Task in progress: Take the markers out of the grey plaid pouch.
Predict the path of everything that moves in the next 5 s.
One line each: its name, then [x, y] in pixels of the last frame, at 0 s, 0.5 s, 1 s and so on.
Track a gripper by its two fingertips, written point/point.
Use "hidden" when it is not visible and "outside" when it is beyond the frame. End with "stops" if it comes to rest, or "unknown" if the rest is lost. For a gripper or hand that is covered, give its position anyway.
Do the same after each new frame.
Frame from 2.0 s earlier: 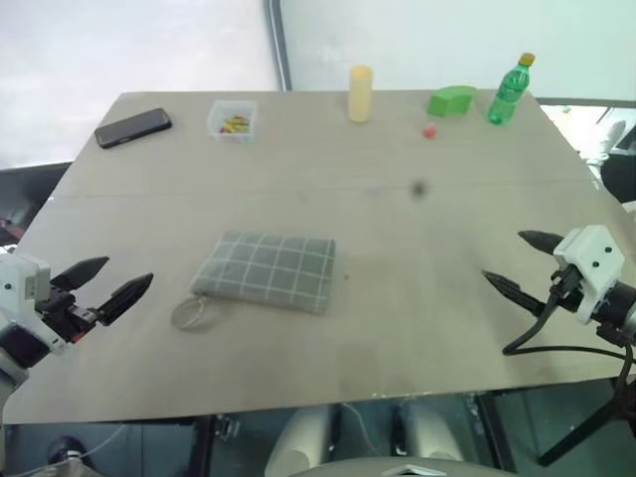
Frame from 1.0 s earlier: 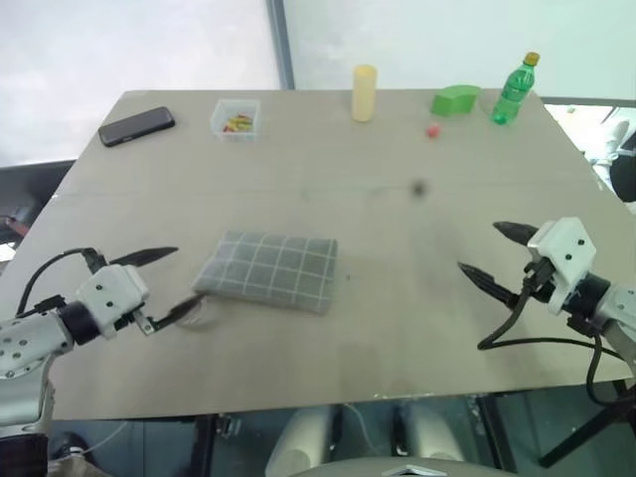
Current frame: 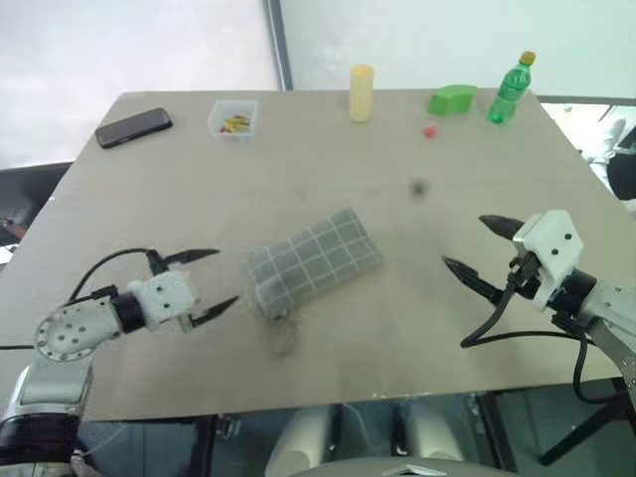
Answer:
grey plaid pouch: [312, 261] [314, 261] [318, 261] [319, 248] [320, 228] [338, 204] [342, 203] [344, 200] [348, 208] [348, 210] [354, 212]
left gripper: [220, 251]/[240, 296] [258, 268]/[262, 312] [282, 270]/[281, 308] [294, 253]/[289, 281] [299, 237]/[294, 248] [313, 206]/[307, 217] [316, 204]/[310, 216] [318, 202]/[313, 215] [312, 213]/[308, 226] [301, 210]/[298, 221] [307, 215]/[306, 224]
right gripper: [479, 218]/[442, 256] [451, 274]/[432, 334] [450, 280]/[431, 342] [439, 269]/[417, 327] [426, 249]/[399, 297] [392, 234]/[369, 266] [369, 226]/[357, 243] [362, 218]/[359, 223] [422, 204]/[421, 209] [440, 200]/[439, 206] [435, 212]/[424, 220]

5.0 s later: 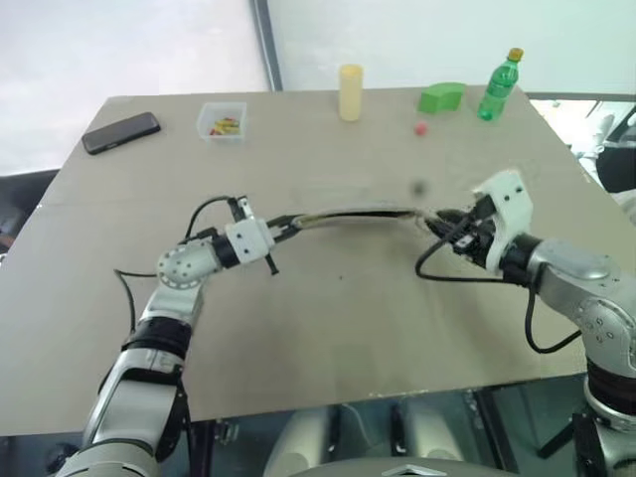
grey plaid pouch: [354, 212] [358, 215] [361, 234] [366, 258] [359, 270] [356, 260] [381, 266] [372, 278] [375, 284] stops
left gripper: [307, 215]/[306, 224] [319, 212]/[317, 222] [328, 233]/[325, 239] [335, 262]/[332, 262] [331, 275]/[328, 271] [326, 271]/[322, 267] [343, 270]/[340, 267] [342, 276]/[338, 274] [343, 279]/[339, 276] [346, 285]/[342, 280] [351, 283]/[346, 278]
right gripper: [435, 212]/[424, 220] [362, 213]/[358, 218] [361, 229]/[358, 235] [371, 249]/[370, 257] [353, 264]/[353, 271] [351, 257]/[352, 266] [385, 253]/[385, 269] [360, 272]/[363, 285] [371, 278]/[374, 292] [368, 280]/[372, 294] [366, 278]/[368, 285]

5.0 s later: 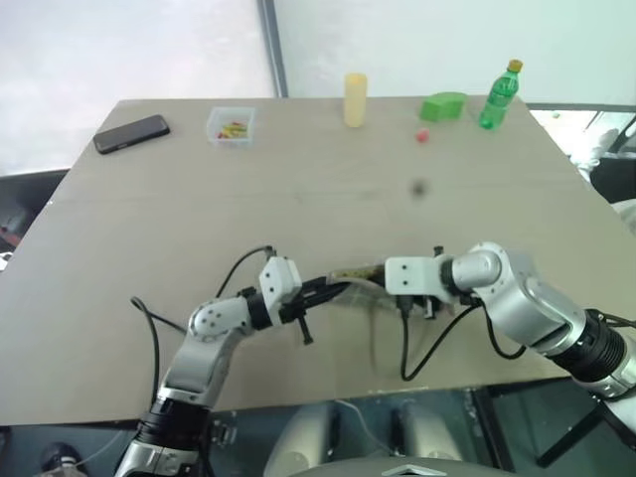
grey plaid pouch: [378, 285] [368, 238] [369, 234] [360, 228] [358, 232] [391, 244] [396, 277] [394, 275] [397, 263] [401, 270] [386, 288]
black marker with red cap: hidden [399, 265] [420, 264] [481, 244] [504, 239] [512, 239] [510, 238] hidden [513, 237] stops
left gripper: [351, 283]/[346, 278] [334, 272]/[338, 285] [332, 266]/[337, 279] [322, 254]/[328, 262] [321, 260]/[328, 269] [342, 263]/[339, 262] [346, 288]/[341, 284] [348, 289]/[344, 285] [359, 286]/[354, 282] [358, 292]/[353, 287] [358, 320]/[363, 328]
right gripper: [366, 278]/[368, 285] [396, 260]/[397, 267] [418, 263]/[419, 270] [480, 246]/[480, 251] [505, 240]/[502, 246] [503, 200]/[480, 232] [453, 228]/[433, 266] [427, 252]/[414, 281] [418, 262]/[406, 283] [408, 260]/[406, 275] [393, 280]/[393, 290]

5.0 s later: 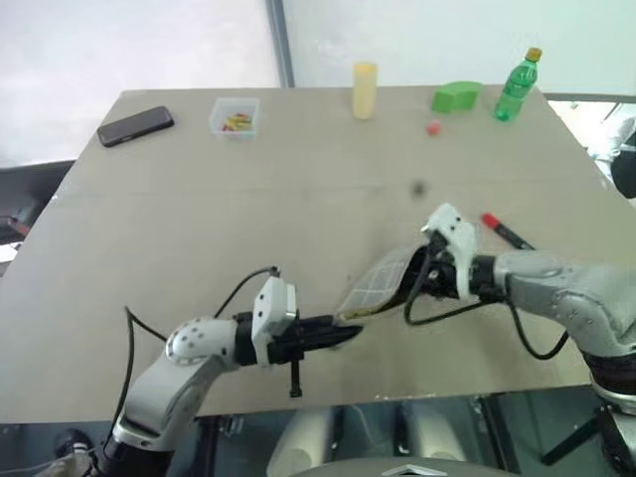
grey plaid pouch: [386, 288] [381, 282] [382, 272] [389, 261] [386, 267] [380, 277] [374, 268] [368, 264] [374, 262] [368, 261] [358, 260]
black marker with red cap: [513, 237] [511, 237] [511, 237] hidden hidden [509, 236] [509, 236] [508, 236] [509, 236] [506, 236] [490, 233]
left gripper: [358, 320]/[363, 328] [351, 305]/[352, 308] [338, 290]/[334, 287] [340, 278]/[335, 274] [339, 279]/[334, 276] [345, 287]/[340, 283] [341, 291]/[337, 287] [341, 292]/[337, 288] [346, 287]/[341, 283] [343, 291]/[338, 286] [338, 293]/[333, 288]
right gripper: [393, 280]/[393, 290] [394, 273]/[399, 290] [410, 256]/[422, 283] [413, 238]/[413, 265] [399, 241]/[401, 246] [379, 267]/[380, 274] [355, 270]/[356, 279] [346, 263]/[348, 276] [351, 263]/[353, 277] [341, 263]/[343, 277] [332, 263]/[334, 276]

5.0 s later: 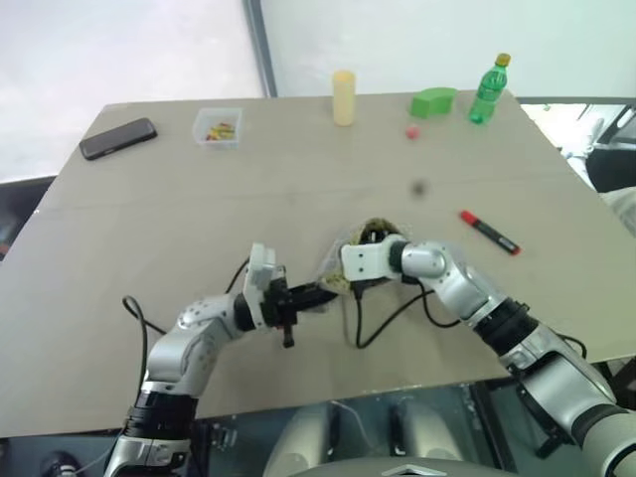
grey plaid pouch: [358, 260] [352, 261] [363, 260] [376, 257] [386, 240] [392, 213] [380, 204] [362, 200] [338, 209] [310, 213] [240, 231]
black marker with red cap: [490, 233] [496, 235] [498, 235] [499, 235] [504, 235] hidden hidden hidden [502, 235] [495, 234] [495, 234]
highlighter with green cap: hidden hidden hidden hidden hidden hidden hidden [454, 202] [474, 247] stops
left gripper: [338, 293]/[333, 288] [336, 292]/[331, 287] [334, 281]/[329, 276] [339, 276]/[334, 270] [340, 242]/[343, 250] [364, 224]/[363, 233] [356, 216]/[355, 225] [332, 216]/[334, 224] [317, 235]/[319, 242] [290, 237]/[290, 246] [216, 267]/[230, 284]
right gripper: [332, 263]/[334, 276] [333, 265]/[335, 275] [359, 262]/[361, 269] [373, 262]/[372, 266] [374, 241]/[374, 246] [372, 217]/[372, 223] [404, 210]/[403, 215] [464, 210]/[460, 215] [485, 259]/[480, 264] [483, 243]/[455, 270] [465, 231]/[436, 270]

